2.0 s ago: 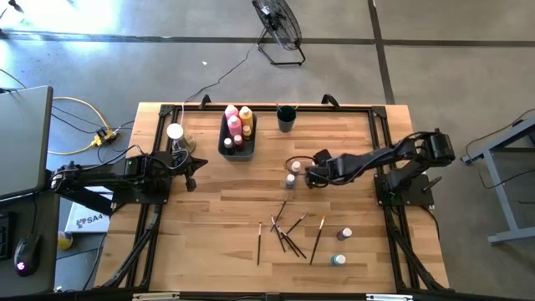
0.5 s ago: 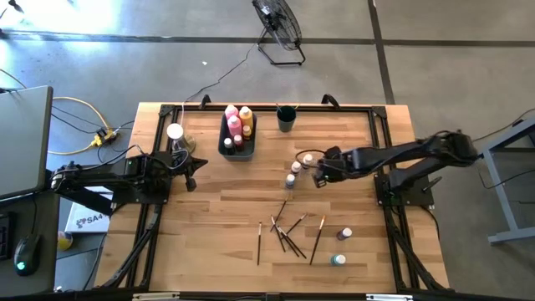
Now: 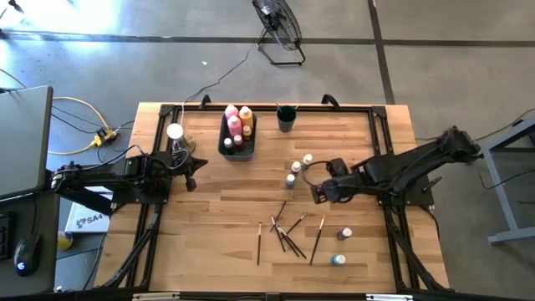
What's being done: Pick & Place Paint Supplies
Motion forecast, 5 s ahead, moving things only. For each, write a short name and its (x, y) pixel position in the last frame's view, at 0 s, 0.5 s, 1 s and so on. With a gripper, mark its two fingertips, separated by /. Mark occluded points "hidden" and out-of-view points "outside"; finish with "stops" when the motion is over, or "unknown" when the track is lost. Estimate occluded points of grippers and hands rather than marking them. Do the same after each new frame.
black paintbrush with broad tip: (317, 241) (317, 241) (317, 241) (317, 241) (317, 241) (319, 241) (320, 242) (319, 239) (315, 230) (312, 219) (310, 213)
robot's left gripper: (207, 161)/(207, 161) (207, 161)/(207, 161) (207, 161)/(207, 161) (207, 161)/(207, 161) (207, 161)/(207, 161) (207, 161)/(207, 161) (207, 161)/(207, 161) (207, 161)/(207, 161) (209, 164)/(209, 164) (217, 175)/(217, 175) (245, 185)/(245, 185)
robot's right gripper: (323, 192)/(323, 192) (328, 212)/(328, 212) (331, 209)/(333, 209) (321, 217)/(329, 215) (320, 218)/(327, 216) (323, 217)/(325, 216) (324, 216)/(324, 216) (320, 212)/(320, 212) (316, 204)/(316, 204) (314, 195)/(314, 195) (313, 194)/(313, 194)

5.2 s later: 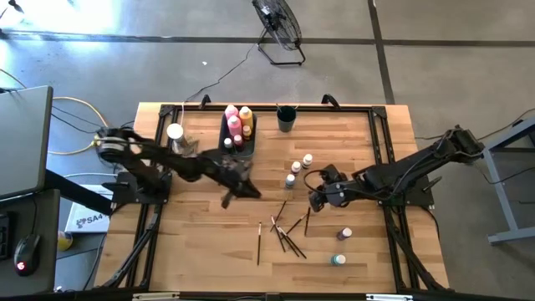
black paintbrush with broad tip: (308, 212) (295, 205) (291, 196) (291, 196) (291, 196) (291, 199) (286, 195) (279, 189) (273, 184) (264, 148) (261, 121)
robot's left gripper: (261, 196)/(260, 198) (285, 191)/(283, 197) (289, 188)/(287, 198) (293, 187)/(290, 196) (301, 193)/(298, 202) (301, 194)/(299, 202) (300, 197)/(300, 198) (297, 204)/(296, 204) (281, 190)/(281, 191) (272, 151)/(272, 152) (269, 113)/(269, 113)
robot's right gripper: (310, 193)/(310, 193) (298, 187)/(298, 187) (294, 182)/(294, 182) (294, 182)/(294, 182) (294, 182)/(294, 182) (294, 182)/(294, 182) (294, 183)/(294, 183) (293, 184)/(293, 183) (308, 187)/(308, 186) (306, 186)/(306, 185) (293, 160)/(293, 160)

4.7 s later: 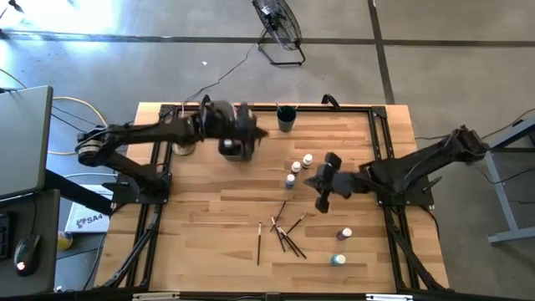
black paintbrush with broad tip: (260, 134) (262, 112) (268, 112) (271, 112) (274, 113) (274, 113) (274, 113) (278, 108) (281, 103) stops
robot's left gripper: (269, 133)/(269, 134) (267, 109)/(267, 110) (273, 108)/(273, 108) (278, 106)/(278, 107) (280, 108)/(280, 109) (279, 109)/(279, 109) (280, 110)/(280, 111) (280, 100)/(281, 109) (266, 85)/(268, 96) (261, 88)/(263, 98) (261, 89)/(262, 99)
robot's right gripper: (304, 181)/(304, 181) (288, 145)/(288, 145) (276, 120)/(276, 119) (277, 116)/(280, 110) (271, 117)/(273, 111) (272, 114)/(273, 112) (272, 114)/(272, 113) (272, 113)/(272, 113) (276, 105)/(276, 105) (287, 92)/(287, 92) (284, 99)/(284, 99)

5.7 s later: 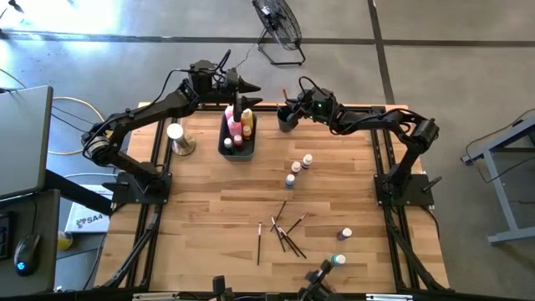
robot's left gripper: (261, 89)/(262, 99) (261, 89)/(262, 99) (259, 94)/(261, 103) (259, 94)/(261, 103) (252, 113)/(252, 114) (235, 138)/(235, 138) (230, 158)/(230, 158) (230, 162)/(230, 162) (229, 166)/(229, 167) stops
robot's right gripper: (286, 102)/(287, 100) (284, 101)/(289, 96) (298, 107)/(299, 104) (311, 115)/(312, 114) (310, 125)/(310, 125) (302, 147)/(302, 147) (300, 162)/(300, 161) (300, 172)/(300, 172) (300, 177)/(300, 177) stops

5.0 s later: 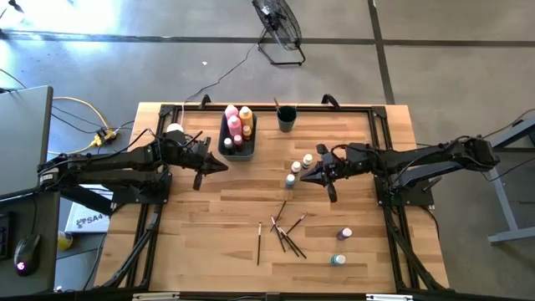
robot's left gripper: (228, 168)/(228, 168) (228, 168)/(228, 168) (229, 166)/(228, 167) (229, 162)/(229, 162) stops
robot's right gripper: (300, 179)/(300, 179) (299, 175)/(299, 175) (287, 171)/(287, 171) (276, 185)/(276, 185) (272, 207)/(272, 206) (270, 216)/(270, 216) (268, 209)/(268, 209) (270, 212)/(270, 212) (274, 209)/(276, 207) (269, 211)/(273, 206) (270, 217)/(274, 212)

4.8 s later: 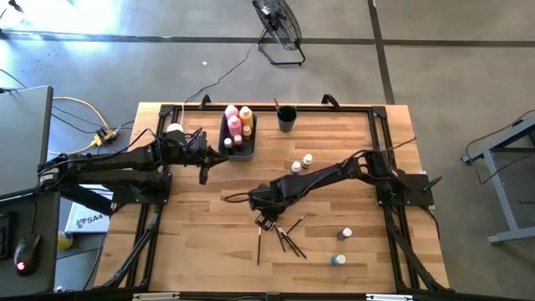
thin black paintbrush: (278, 234) (278, 234) (283, 230) (286, 223) (280, 203) (282, 187) (288, 175) (284, 159) (280, 143) (280, 124) (283, 109)
thin black paintbrush: (288, 241) (288, 241) (316, 226) (343, 214) (358, 216) (368, 217) stops
black paintbrush with silver ferrule: (293, 243) (293, 243) (313, 232) (331, 223) (337, 222) stops
robot's right gripper: (269, 215)/(273, 210) (270, 219)/(274, 214) (272, 215)/(273, 214) (271, 218)/(271, 217) (260, 201)/(260, 200) (271, 167)/(271, 167) (278, 156)/(278, 156) (272, 148)/(272, 148) (265, 140)/(265, 140) (274, 111)/(274, 111) (285, 87)/(285, 87)

